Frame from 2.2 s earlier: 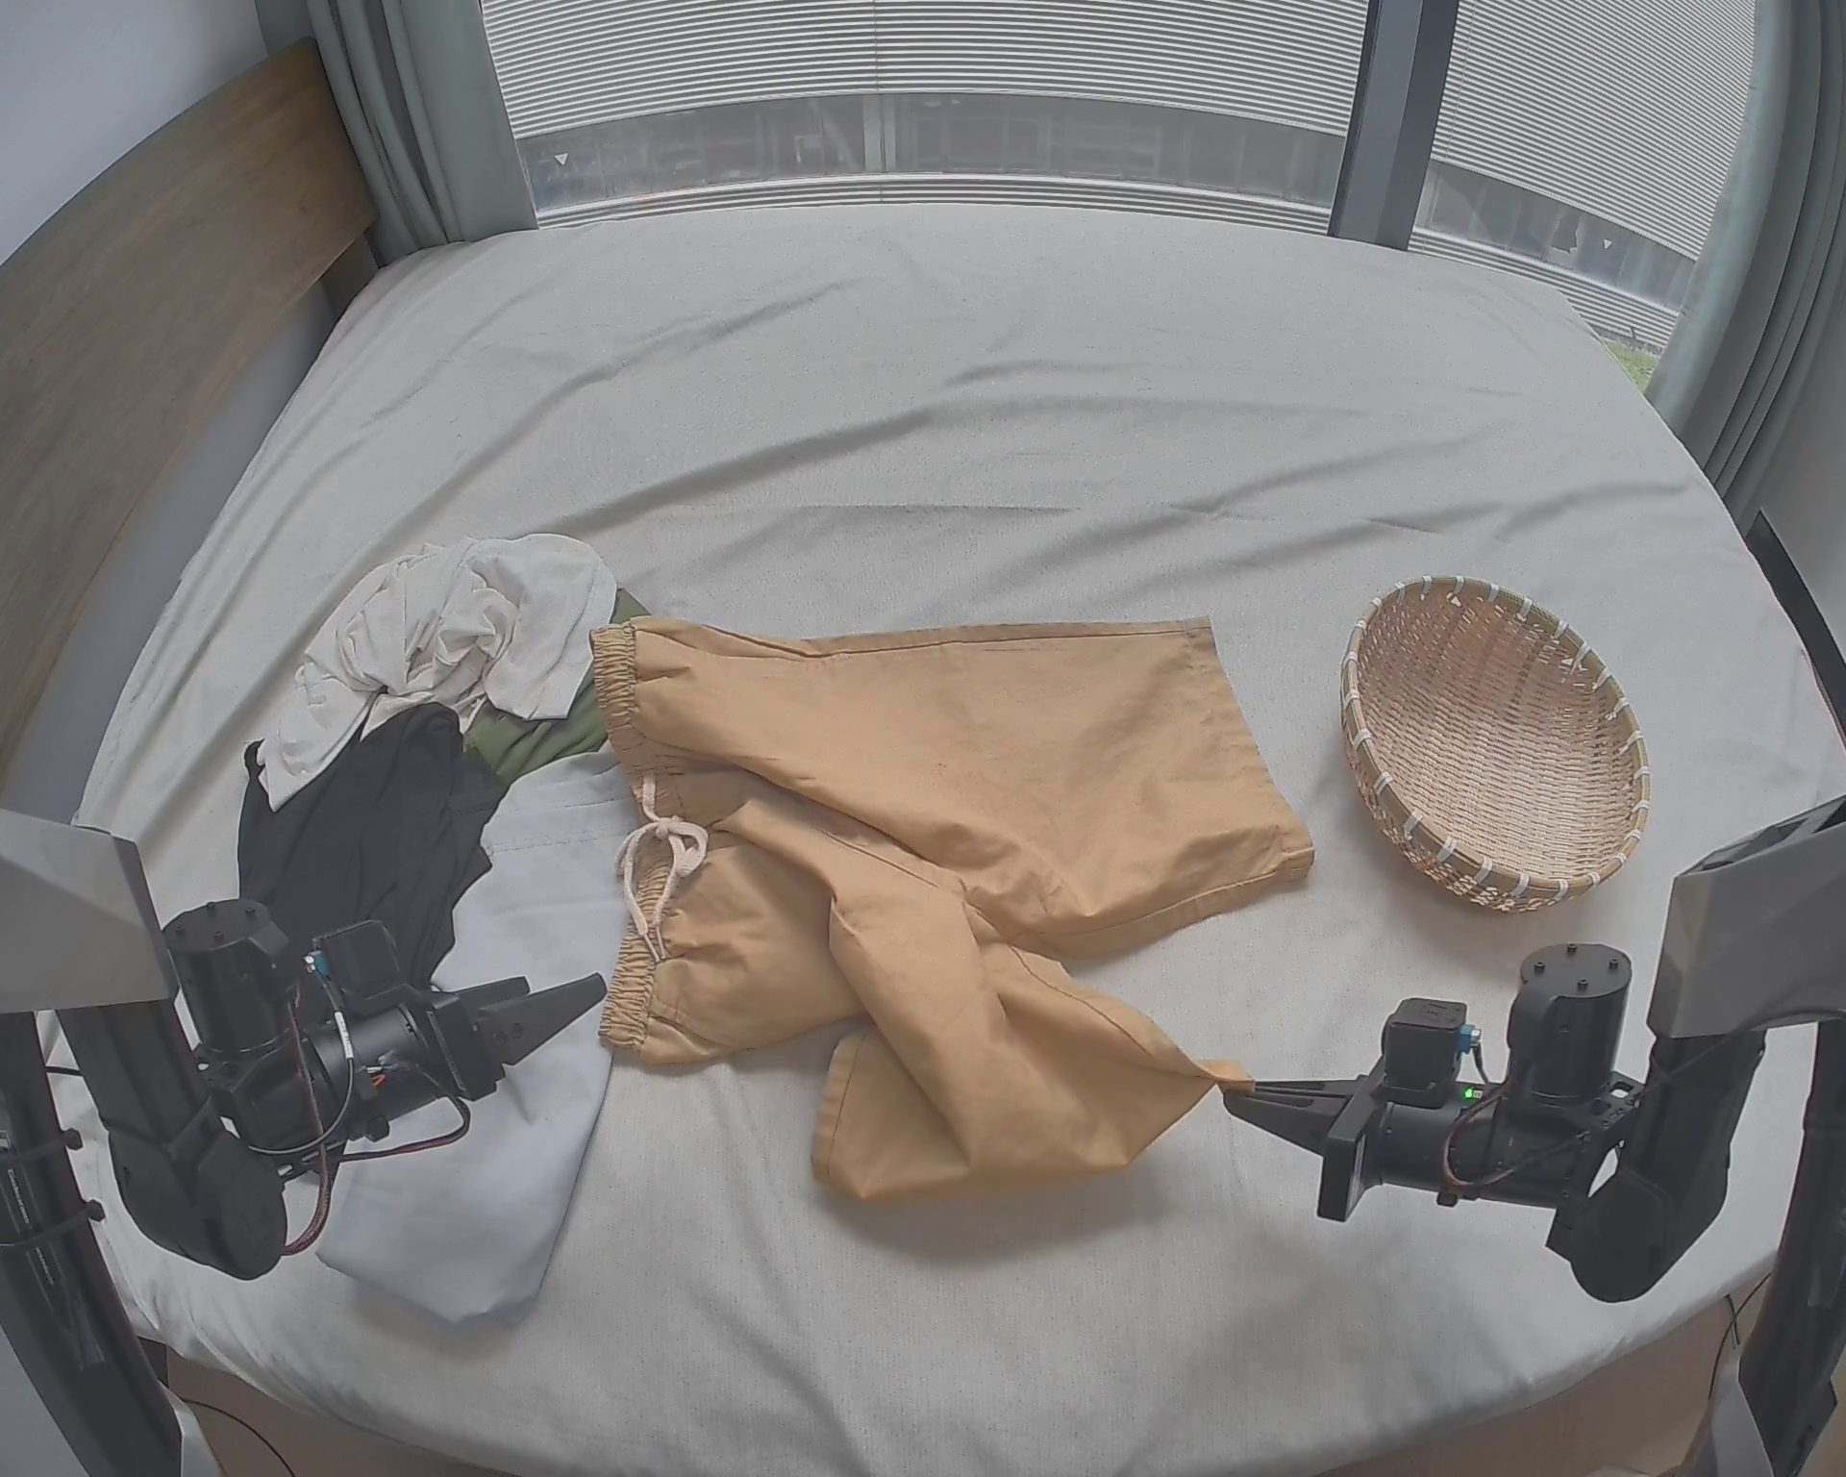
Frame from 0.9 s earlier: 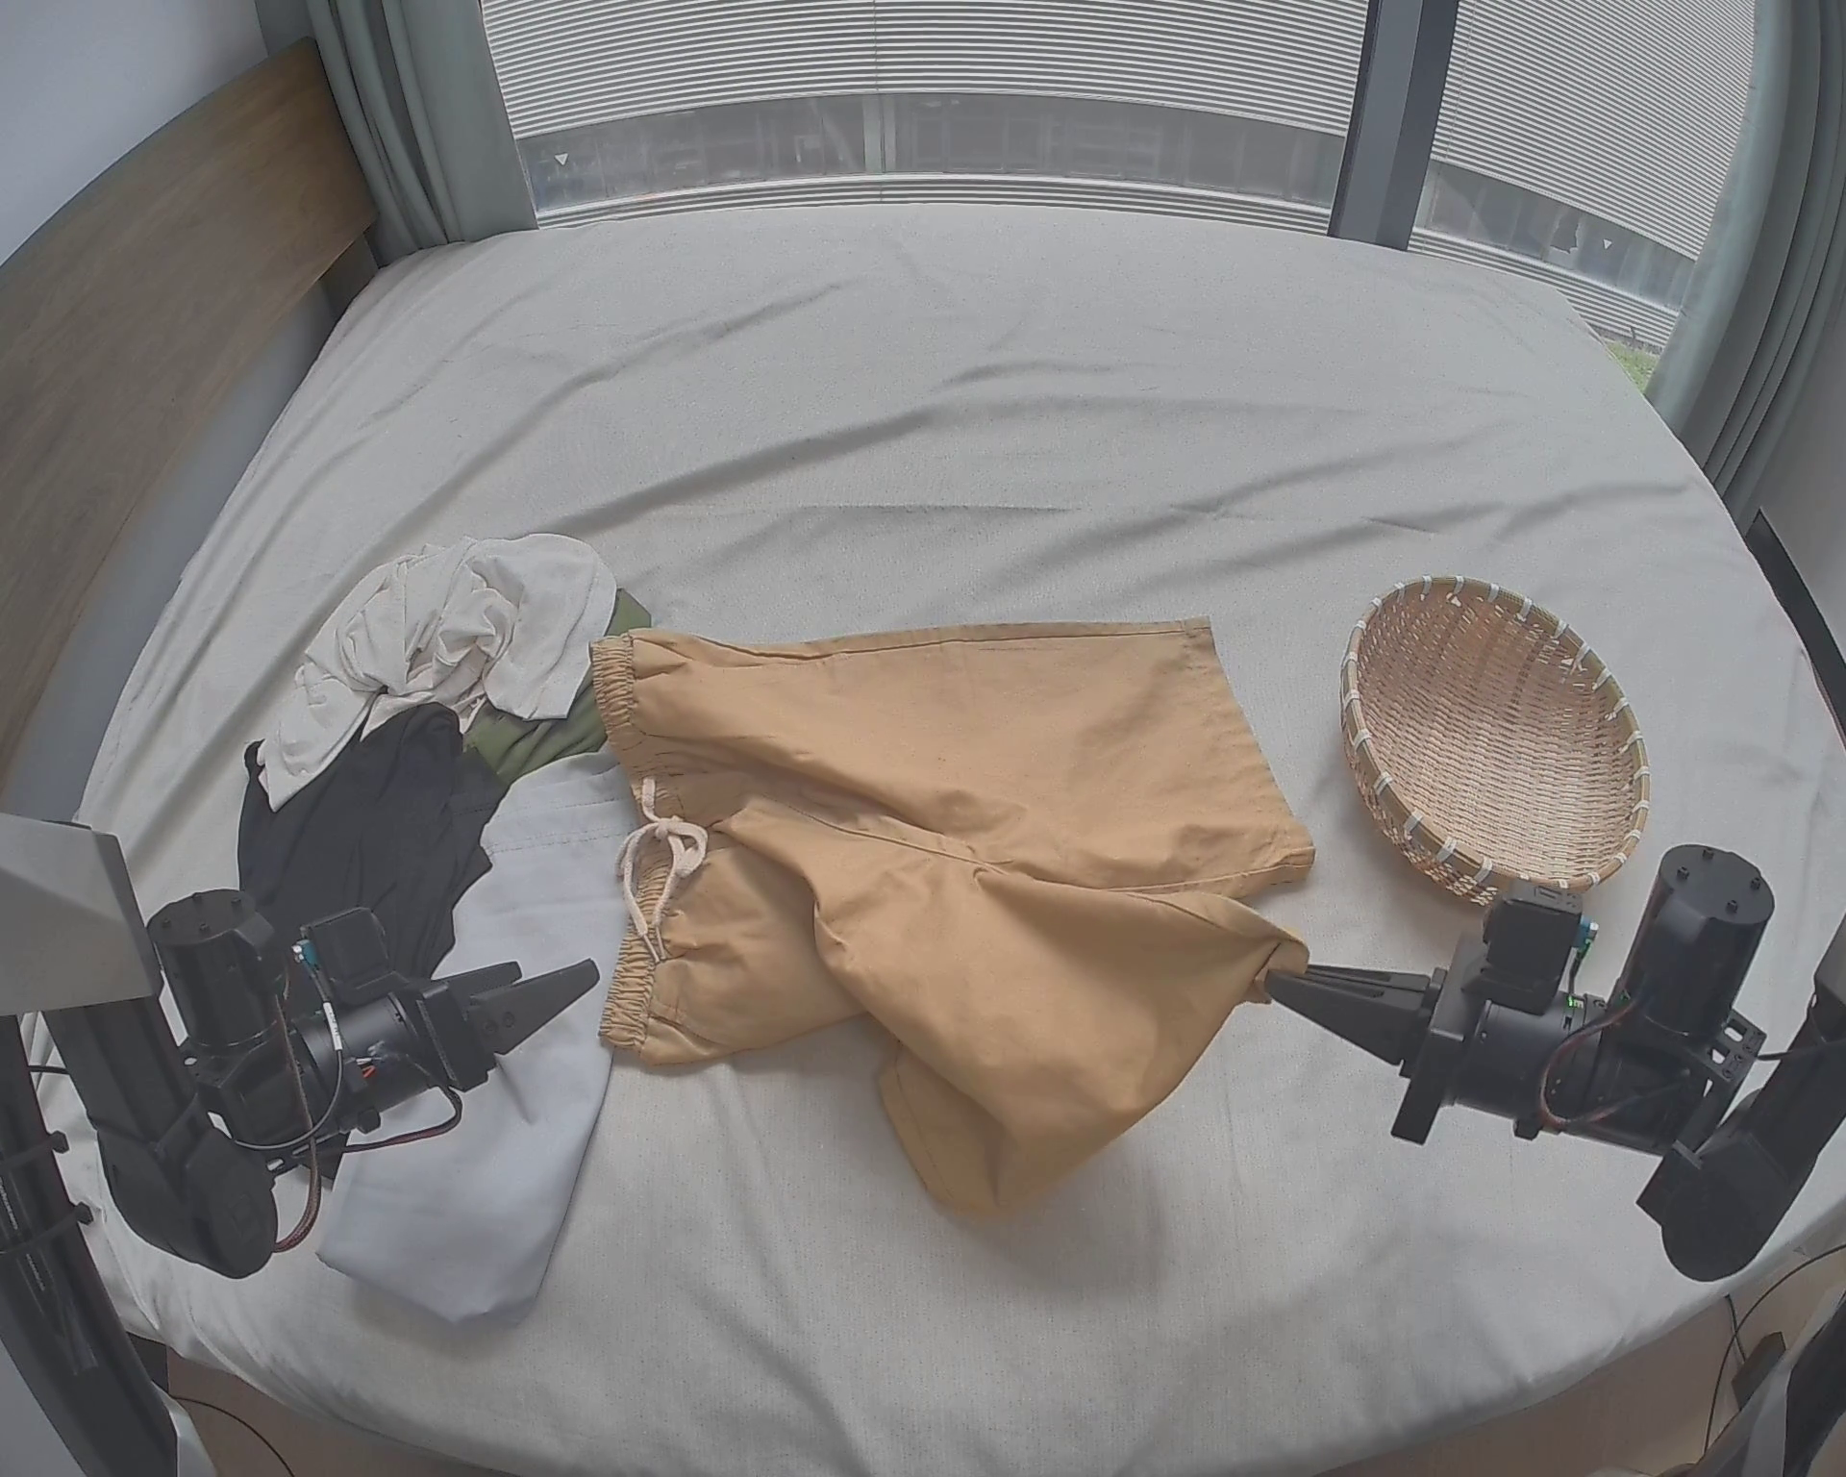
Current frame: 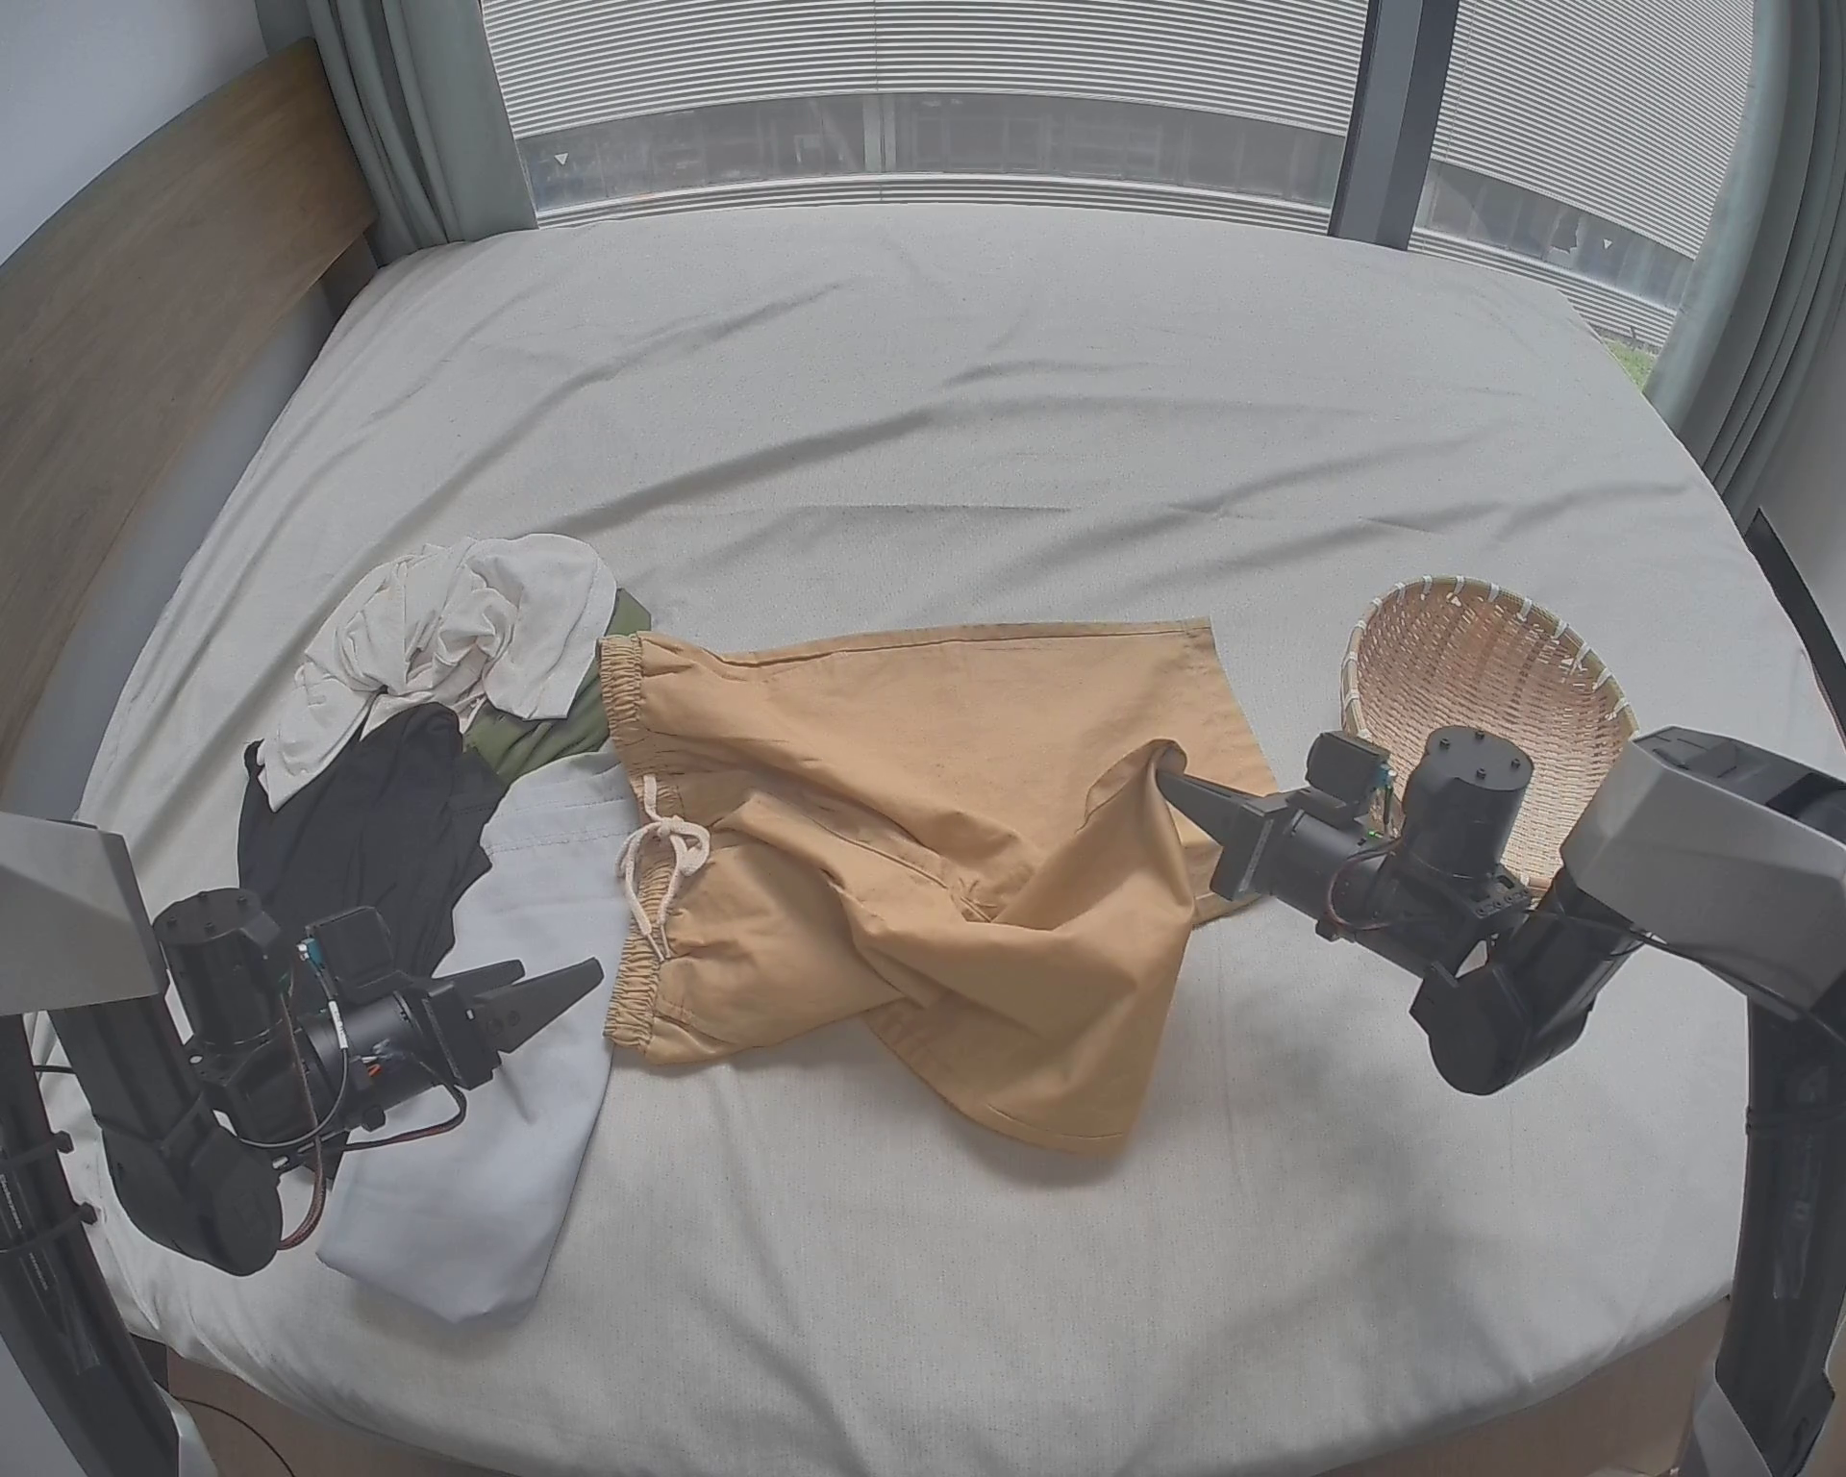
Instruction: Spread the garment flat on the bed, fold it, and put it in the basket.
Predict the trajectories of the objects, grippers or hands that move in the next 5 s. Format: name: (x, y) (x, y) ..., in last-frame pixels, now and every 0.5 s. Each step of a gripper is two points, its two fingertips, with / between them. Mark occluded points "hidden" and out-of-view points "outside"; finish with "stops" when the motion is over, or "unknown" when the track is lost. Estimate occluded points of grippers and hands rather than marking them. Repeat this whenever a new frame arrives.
tan drawstring shorts: (940, 851) (937, 848) (938, 848) (940, 848) (939, 846) (934, 834) (929, 822) stops
robot's left gripper: (521, 964)/(596, 970) (529, 975)/(603, 981) (538, 1002)/(615, 1013) (537, 1022)/(615, 1033) stops
robot's right gripper: (1159, 765)/(1164, 765) (1129, 775)/(1169, 773) (1147, 939)/(1242, 923) (1138, 1060)/(1233, 1030) (1132, 1066)/(1145, 1062) (1162, 1059)/(1166, 1057) (1114, 963)/(1119, 962) (1066, 845)/(1071, 846) (973, 793)/(1068, 814) (1014, 736)/(1109, 779) (1068, 775)/(1160, 840)

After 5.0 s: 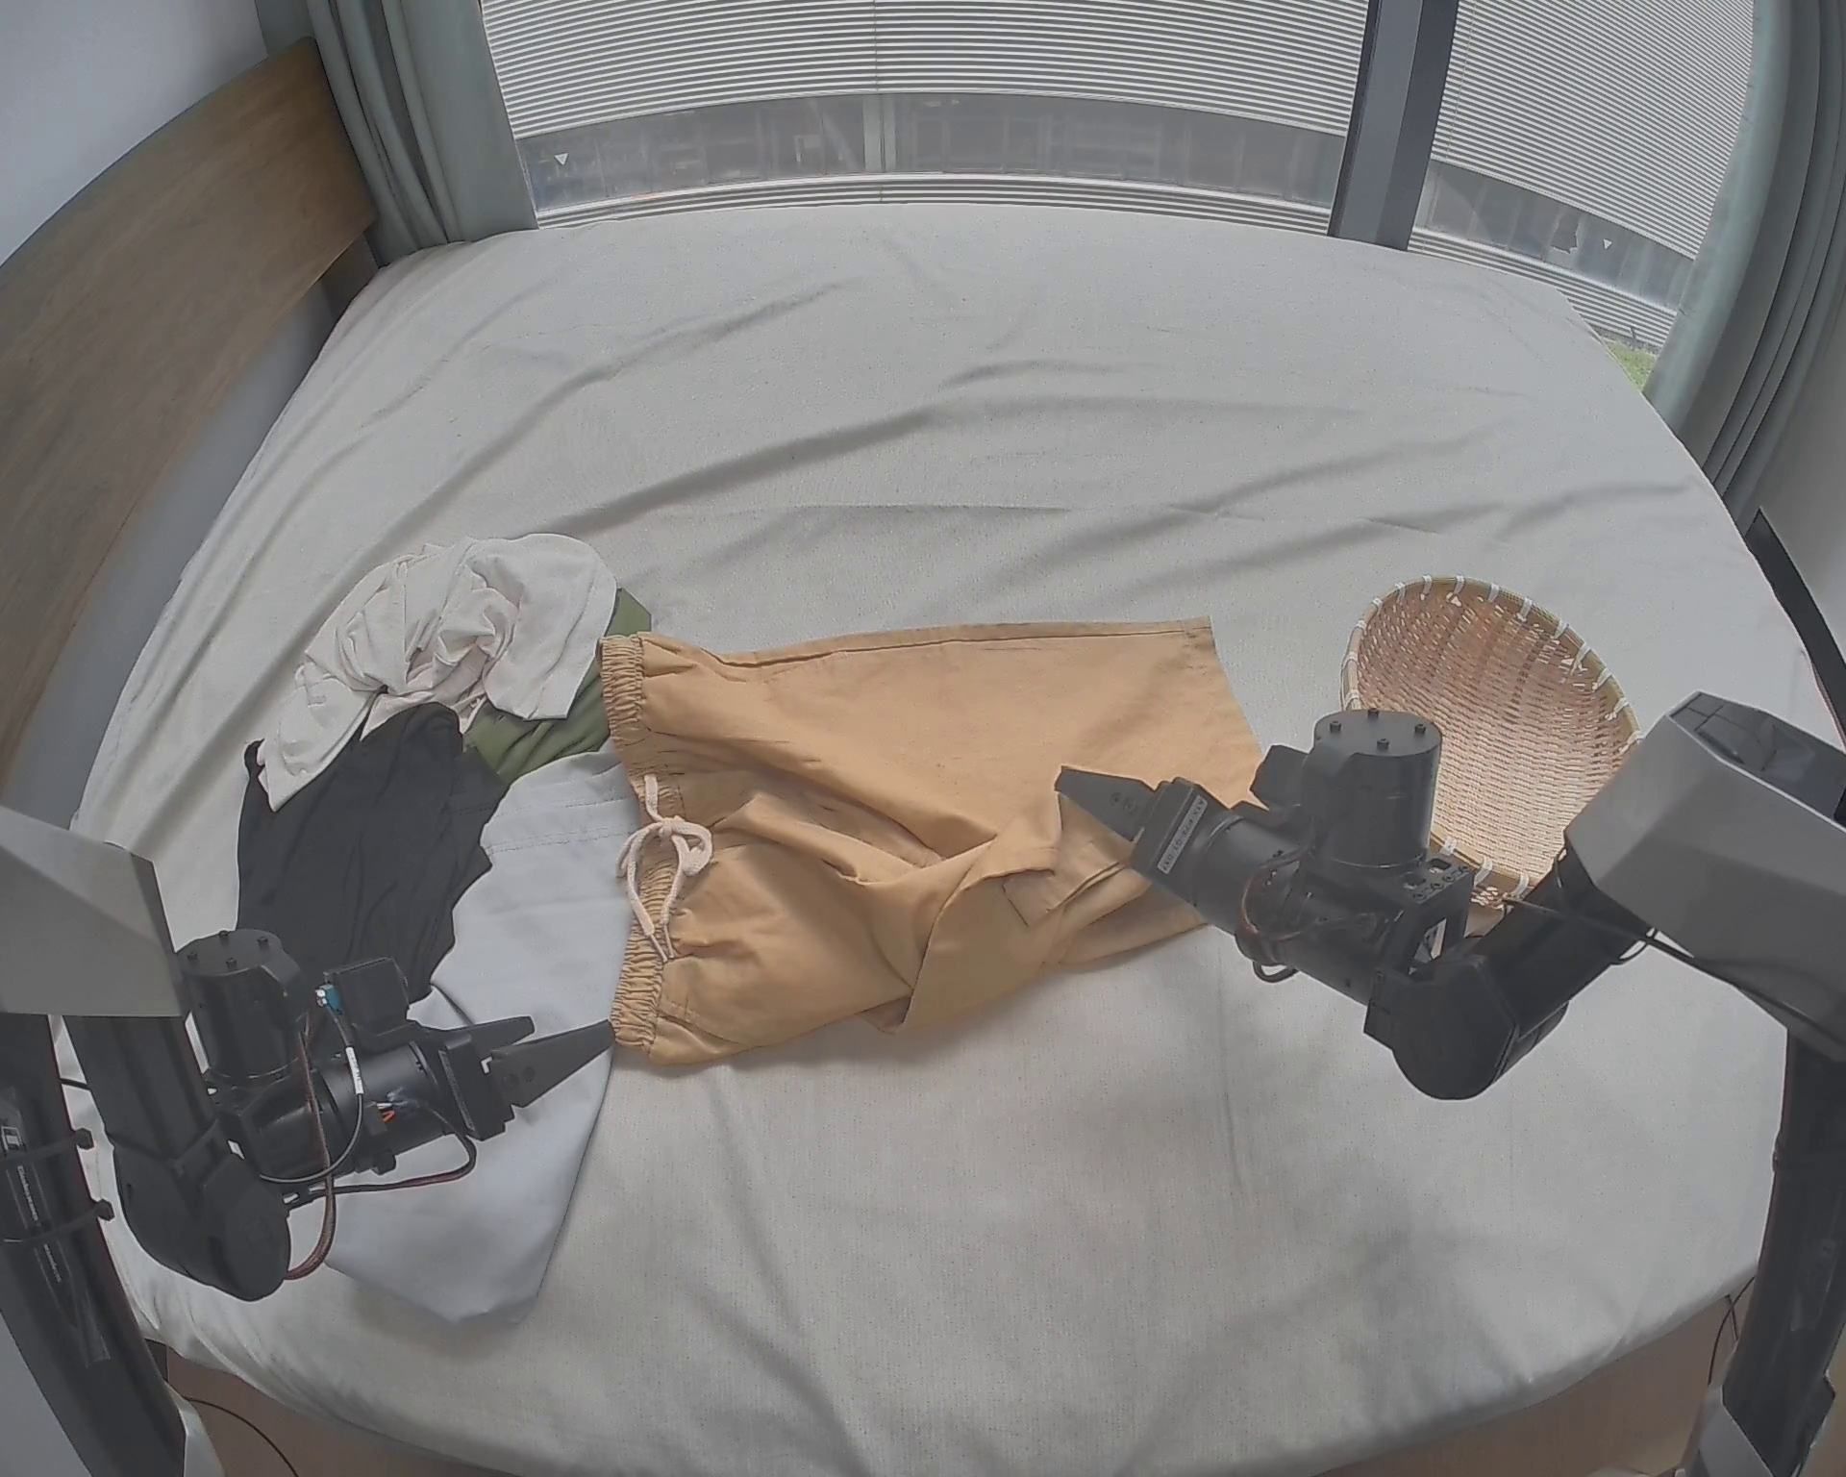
tan drawstring shorts: (923, 811) (923, 811) (923, 811) (926, 814) (940, 833) (953, 849) (958, 854) (963, 860) (966, 865) stops
robot's left gripper: (529, 1022)/(607, 1032) (529, 1022)/(606, 1033) (528, 1024)/(605, 1034) (525, 1023)/(602, 1034) (524, 1027)/(602, 1037) (530, 1030)/(607, 1041) (531, 1037)/(608, 1048) (532, 1035)/(609, 1047) (526, 1035)/(603, 1045) (549, 1020)/(630, 1032) (583, 1024)/(666, 1031)
robot's right gripper: (1068, 775)/(1160, 840) (1070, 778)/(1162, 839) (1124, 820)/(1129, 822) (1153, 849)/(1157, 851) (1213, 899)/(1218, 901) (1307, 991)/(1312, 993) (1311, 973)/(1326, 978) (1238, 980)/(1331, 1010) (1216, 1057)/(1270, 1068) (1260, 1111)/(1265, 1112) (1278, 1122)/(1283, 1123)

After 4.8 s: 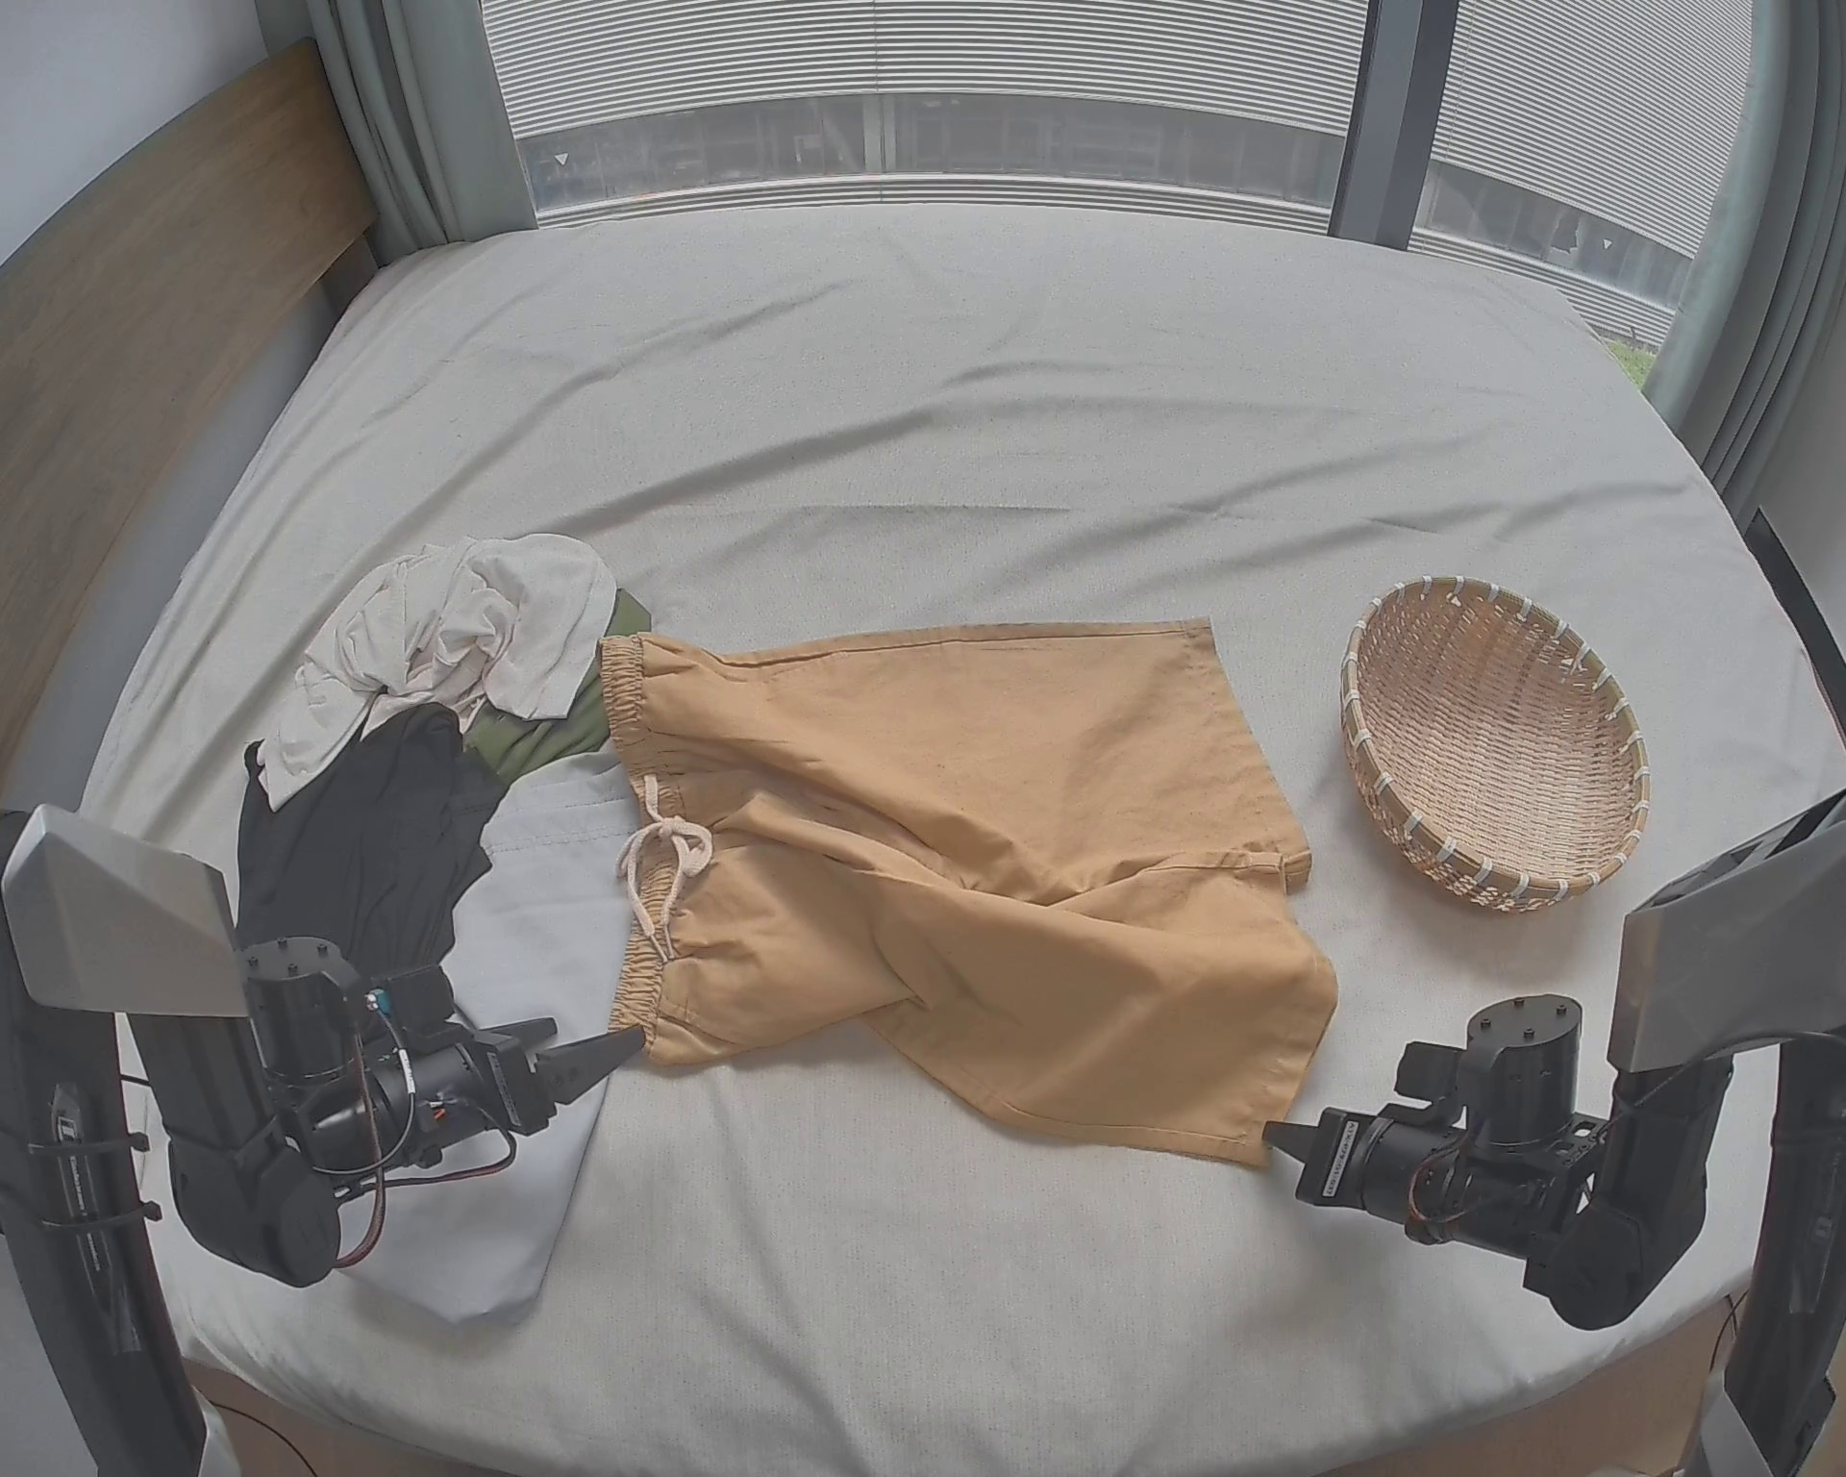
tan drawstring shorts: (969, 874) (967, 877) (965, 880) (963, 883) (963, 883) (963, 883) (963, 883) (955, 926) (955, 946) stops
robot's left gripper: (558, 1023)/(643, 1034) (602, 1019)/(683, 1024) (664, 1034)/(680, 1035) (624, 1033)/(630, 1033) (626, 1021)/(632, 1021) (626, 1016)/(631, 1016) (619, 1021)/(624, 1020) (586, 1066)/(591, 1065) (581, 1122)/(587, 1122) (582, 1117)/(588, 1118) (589, 1142)/(595, 1142)
robot's right gripper: (1273, 1120)/(1278, 1120) (1287, 1124)/(1292, 1125) (1295, 1144)/(1299, 1145) (1297, 1157)/(1301, 1158) (1204, 1148)/(1299, 1155) (1194, 1143)/(1250, 1151) (1241, 1162)/(1247, 1163) (1303, 1213)/(1309, 1213) (1309, 1232)/(1315, 1232) (1276, 1236)/(1316, 1236) (1237, 1235)/(1332, 1237)

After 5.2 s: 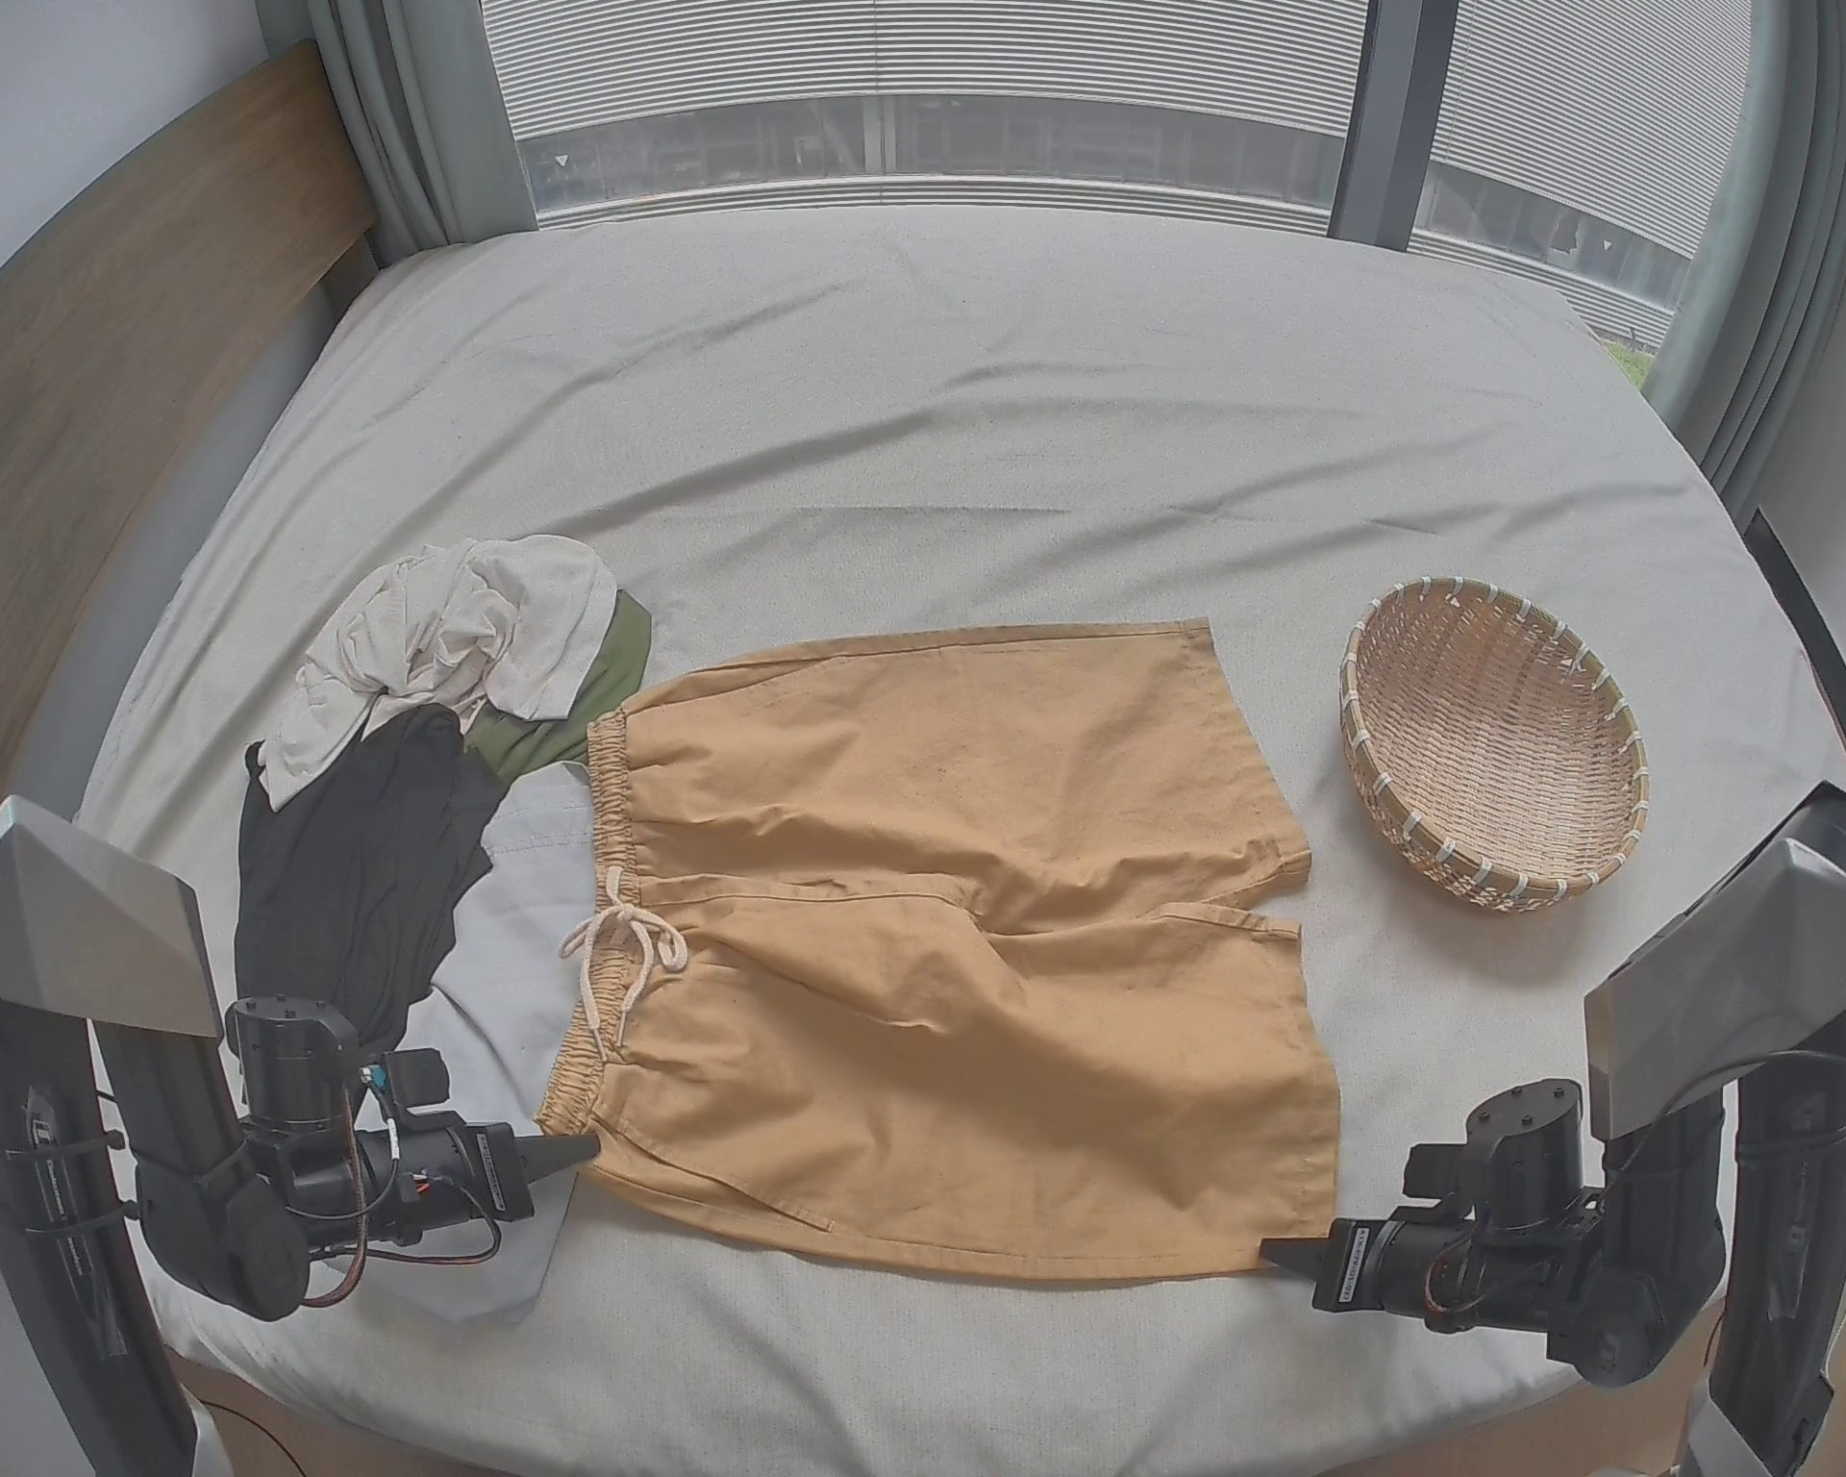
tan drawstring shorts: (952, 955) (952, 963) (947, 989) (941, 977) (949, 919) (960, 857) (961, 834) (963, 823) (962, 815) (956, 812) (944, 814)
robot's left gripper: (589, 1144)/(595, 1144) (585, 1167)/(591, 1167) (578, 1231)/(584, 1232) (562, 1206)/(568, 1207) (564, 1047)/(569, 1047) (542, 916)/(547, 914) (552, 940)/(556, 937) (537, 919)/(541, 915) (544, 910)/(548, 906) (557, 865)/(561, 859) (566, 849)/(594, 809)
robot's right gripper: (1274, 1236)/(1301, 1237) (1294, 1257)/(1300, 1257) (1295, 1301)/(1301, 1301) (1298, 1238)/(1305, 1238) (1340, 1039)/(1346, 1040) (1343, 871)/(1348, 873) (1383, 738)/(1388, 742) (1387, 657)/(1392, 661) (1341, 634)/(1347, 637) (1285, 601)/(1290, 604) (1218, 577)/(1265, 605)

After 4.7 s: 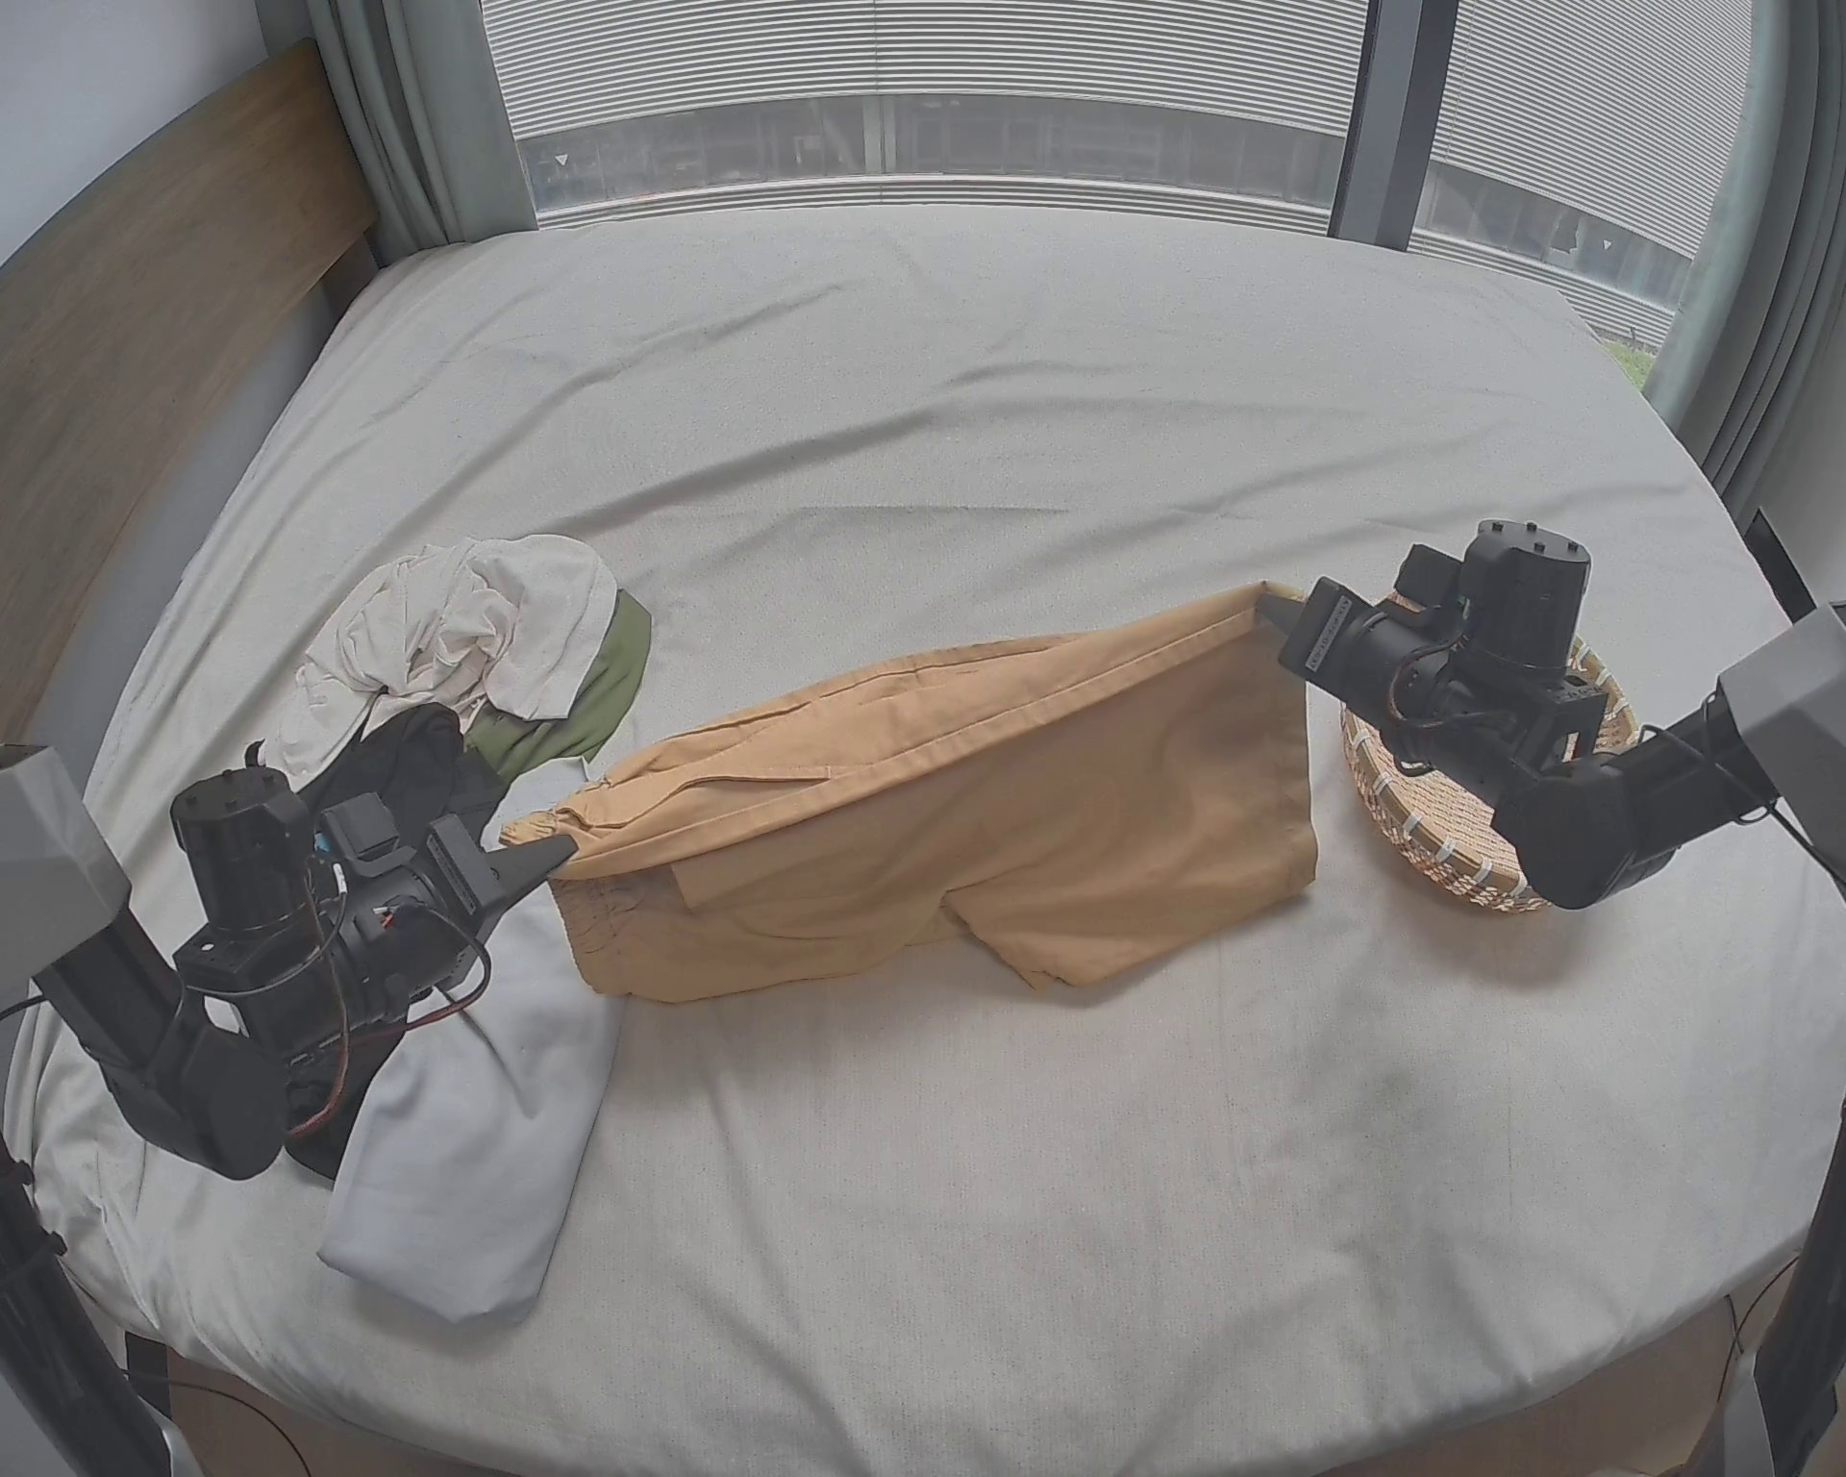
tan drawstring shorts: (955, 811) (937, 816) (936, 817) (935, 818) (934, 819) (934, 819) (955, 847) (1002, 894) (1046, 935) stops
robot's left gripper: (566, 846)/(570, 840) (549, 858)/(606, 781) (564, 930)/(619, 857) (579, 980)/(638, 923) (575, 972)/(634, 915) (572, 983)/(634, 928) (565, 1003)/(627, 948) (569, 1015)/(634, 963) (602, 1017)/(671, 971) (647, 993)/(717, 950) (691, 947)/(759, 901)
robot's right gripper: (1266, 591)/(1271, 595) (1189, 569)/(1281, 623) (1216, 737)/(1299, 806) (1209, 851)/(1293, 917) (1170, 806)/(1247, 873) (1214, 833)/(1219, 838) (1256, 862)/(1260, 866) (1347, 952)/(1351, 956) (1317, 971)/(1389, 1014) (1330, 966)/(1416, 1015) (1424, 916)/(1494, 972)

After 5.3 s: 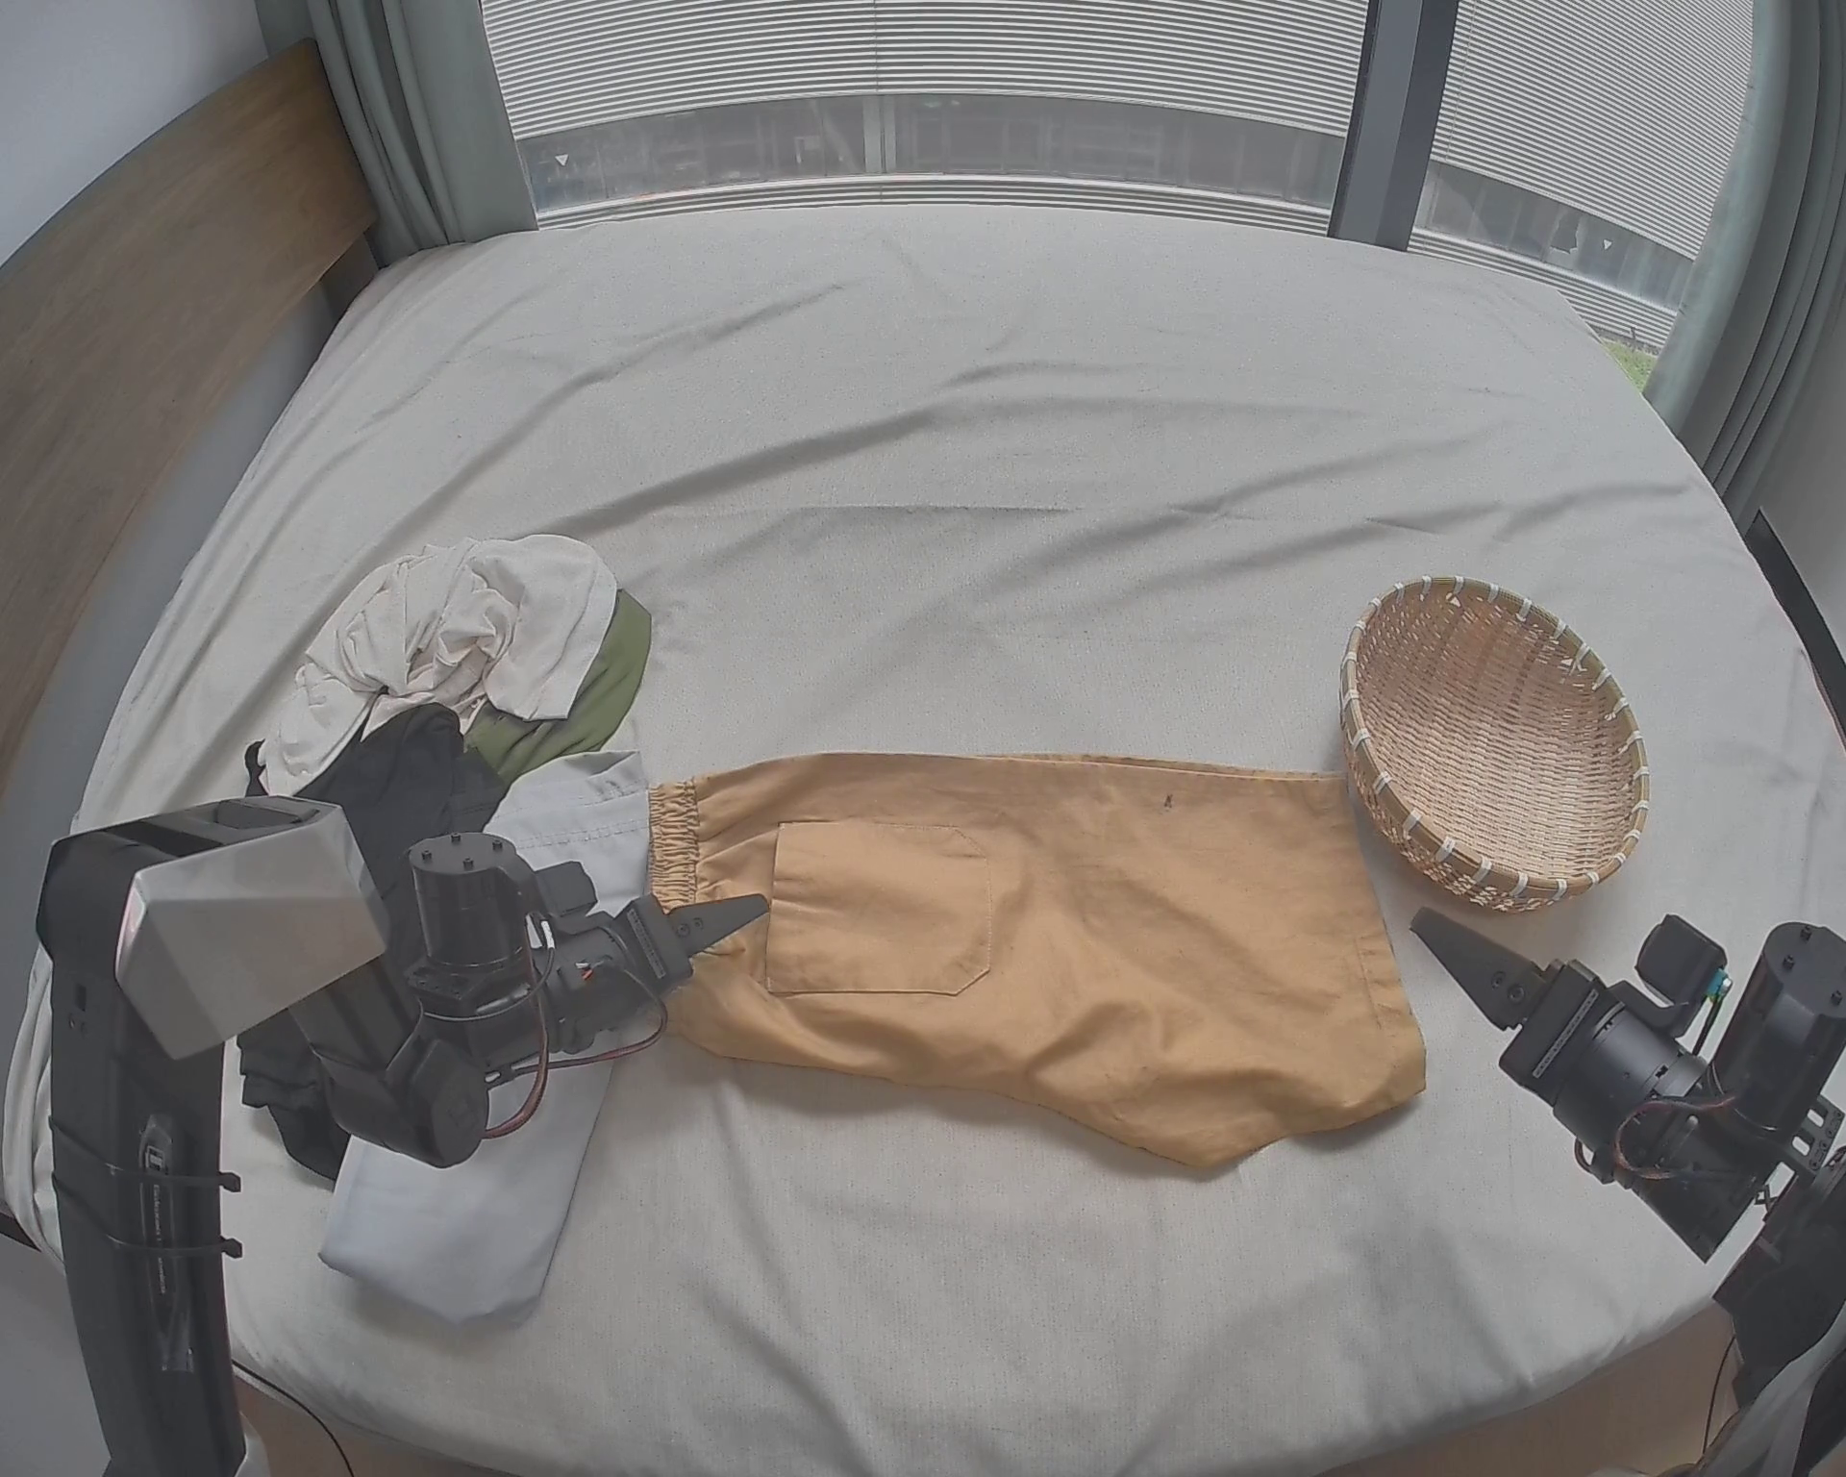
tan drawstring shorts: (1050, 943) (977, 974) (905, 1004) (890, 1019) (956, 1020) (1022, 1021) (1040, 1029) stops
robot's left gripper: (720, 940)/(758, 910) (681, 973)/(690, 965) (538, 1003)/(547, 995) (577, 979)/(588, 974) (833, 932)/(846, 931) (1019, 950)/(1033, 949) (1002, 965)/(1096, 954) (906, 992)/(1014, 975) (730, 1013)/(823, 994) (656, 1040)/(745, 1014) (639, 1061)/(727, 1035)
robot's right gripper: (1432, 906)/(1499, 963) (1431, 906)/(1497, 963) (1343, 902)/(1423, 957) (1285, 900)/(1371, 953) (1286, 891)/(1371, 946) (1296, 872)/(1378, 933) (1295, 878)/(1376, 939) (1261, 974)/(1351, 1024) (1221, 1058)/(1314, 1099) (1166, 1062)/(1260, 1102) (1145, 1055)/(1230, 1092)

